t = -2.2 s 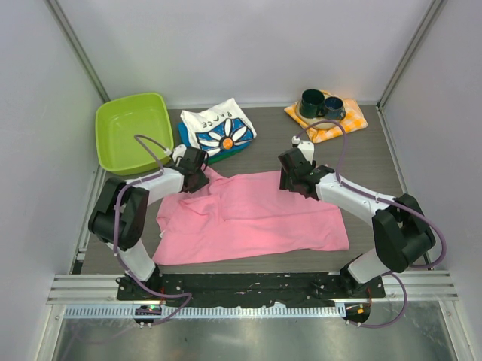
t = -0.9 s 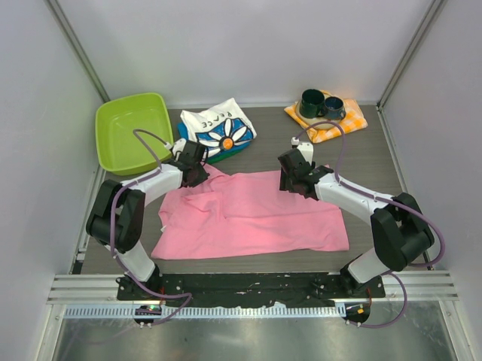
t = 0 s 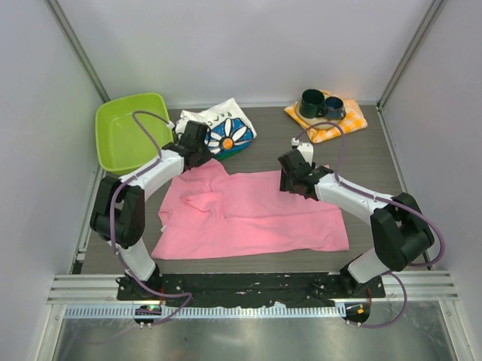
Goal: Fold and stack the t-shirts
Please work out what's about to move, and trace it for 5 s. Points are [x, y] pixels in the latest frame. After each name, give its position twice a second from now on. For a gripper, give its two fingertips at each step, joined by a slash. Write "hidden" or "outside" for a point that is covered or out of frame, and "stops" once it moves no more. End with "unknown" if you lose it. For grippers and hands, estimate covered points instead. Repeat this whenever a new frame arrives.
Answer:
robot's left gripper: [207, 158]/[207, 158] [205, 145]/[227, 135] [178, 161]/[201, 150] [162, 174]/[182, 160] [164, 173]/[182, 157] [164, 172]/[182, 155] [169, 172]/[184, 156] [174, 164]/[182, 153] [176, 163]/[183, 152] [178, 159]/[180, 155] [176, 162]/[184, 148]
robot's right gripper: [286, 185]/[302, 186] [285, 186]/[304, 187] [301, 179]/[321, 182] [323, 172]/[341, 179] [325, 165]/[340, 173] [325, 166]/[333, 171] [328, 168]/[328, 168] [326, 167]/[327, 168] stops

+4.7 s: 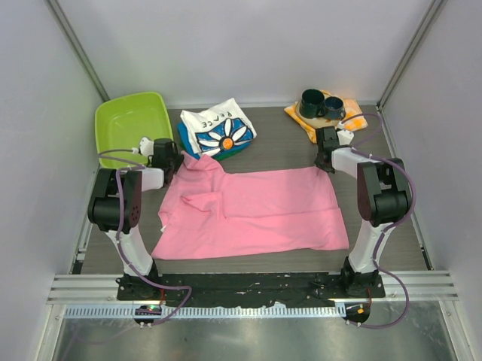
robot's left gripper: [178, 159]/[180, 155] [177, 161]/[183, 149] [181, 157]/[182, 155] [180, 145]/[182, 142] [178, 164]/[191, 146] [177, 169]/[185, 155] [179, 160]/[183, 149] [184, 157]/[186, 150] [185, 155]/[185, 155] [180, 146]/[180, 145] [174, 172]/[174, 172]
robot's right gripper: [324, 167]/[324, 167] [323, 167]/[324, 167] [323, 167]/[323, 167] [321, 170]/[321, 171] [326, 171]/[327, 171] [326, 173]/[326, 173] [324, 173]/[325, 173] [323, 174]/[323, 174] [323, 174]/[323, 174] [322, 173]/[323, 173] [334, 184]/[334, 184]

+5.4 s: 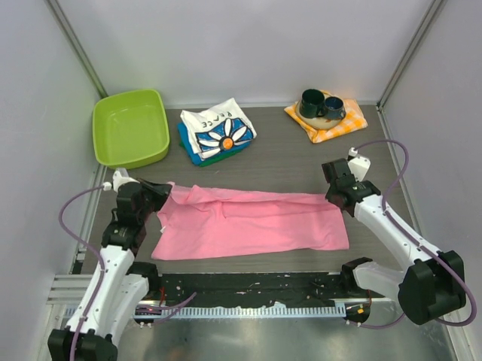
robot's left gripper: [169, 186]/[169, 185] [169, 211]/[169, 211] [166, 225]/[171, 219] [170, 219]/[185, 200] [188, 204]/[205, 188] [190, 203]/[208, 187] [192, 200]/[209, 185] [218, 170]/[237, 158] [238, 162]/[259, 153] [191, 150]/[215, 138] [145, 187]/[166, 170]
robot's right gripper: [338, 197]/[338, 197] [339, 206]/[339, 206] [333, 204]/[348, 211] [310, 185]/[335, 194] [289, 192]/[312, 199] [288, 201]/[311, 207] [289, 198]/[312, 205] [283, 215]/[307, 219] [273, 225]/[298, 226] [248, 189]/[275, 186] [188, 189]/[210, 182]

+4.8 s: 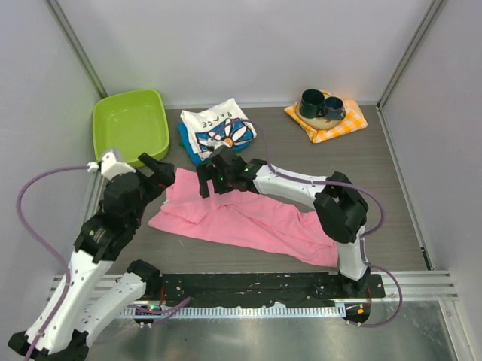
pink t-shirt: [242, 220] [242, 220] [249, 218] [275, 209] [299, 199] [305, 193] [309, 189] stops
folded shirt stack with daisy print: [217, 132] [217, 132] [217, 132] [217, 132] [217, 132] [217, 132] [217, 132] [217, 132] [217, 132] [215, 130] [210, 124]
robot's left gripper: [150, 180]/[172, 164] [143, 199]/[166, 182] [142, 199]/[165, 182] [143, 198]/[166, 182] [147, 193]/[172, 178] [149, 191]/[173, 175] [153, 191]/[176, 176] [198, 185]/[218, 172] [228, 163]/[245, 150] [217, 161]/[235, 148] [201, 144]/[218, 130]
robot's right gripper: [201, 193]/[224, 186] [167, 190]/[186, 184] [174, 194]/[194, 191] [235, 154]/[254, 162] [268, 134]/[285, 147] [274, 117]/[289, 131] [283, 118]/[301, 131] [284, 109]/[307, 120] [292, 141]/[316, 151] [292, 149]/[316, 158] [291, 151]/[315, 160]

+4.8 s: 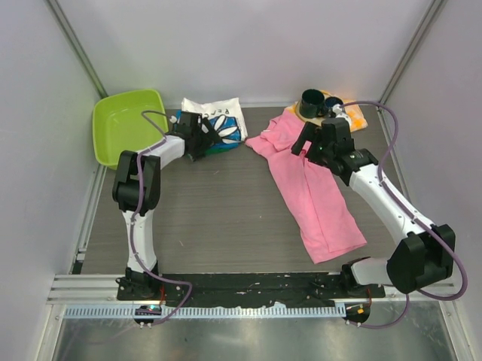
pink t-shirt: [309, 188] [309, 188] [309, 188] [309, 188] [309, 188] [305, 185] [297, 180] [295, 179] [295, 179] [293, 181] [289, 183]
folded shirt stack with daisy print: [212, 127] [209, 120] stops
robot's left gripper: [204, 155]/[221, 141] [201, 141]/[217, 127] [195, 142]/[212, 128] [189, 165]/[208, 152] [189, 172]/[208, 160] [189, 173]/[208, 161] [190, 174]/[208, 161] [220, 184]/[238, 175] [301, 197]/[317, 190] [322, 210]/[338, 203] [307, 220]/[326, 215]
robot's right gripper: [293, 148]/[317, 157] [276, 152]/[297, 159] [255, 132]/[273, 140] [242, 135]/[260, 142] [246, 142]/[265, 147] [239, 133]/[257, 139] [231, 117]/[247, 126] [265, 84]/[289, 93] [321, 136]/[349, 147] [329, 161]/[357, 171] [334, 163]/[362, 175]

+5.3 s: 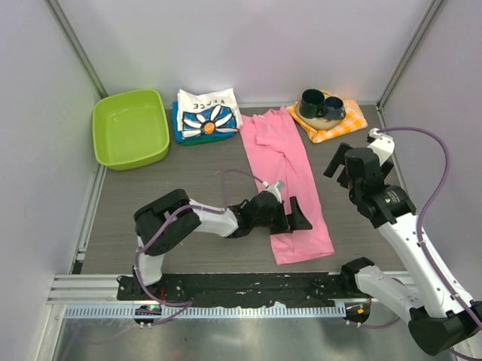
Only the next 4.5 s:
pink t-shirt: [286, 185] [273, 203] stops
robot's left gripper: [292, 232]/[311, 228] [258, 247]/[279, 246] [241, 235]/[261, 232] [226, 269]/[247, 263] [241, 279]/[258, 274] [246, 282]/[254, 279] [249, 281]/[250, 281] [248, 279]/[249, 279] [243, 276]/[251, 274] [247, 276]/[255, 274]
robot's right gripper: [334, 165]/[362, 176] [321, 175]/[348, 185] [303, 199]/[326, 207] [301, 245]/[317, 253] [300, 262]/[315, 270] [292, 269]/[306, 276] [290, 270]/[301, 276] [292, 274]/[297, 277] [294, 274]/[303, 278] [297, 275]/[305, 278]

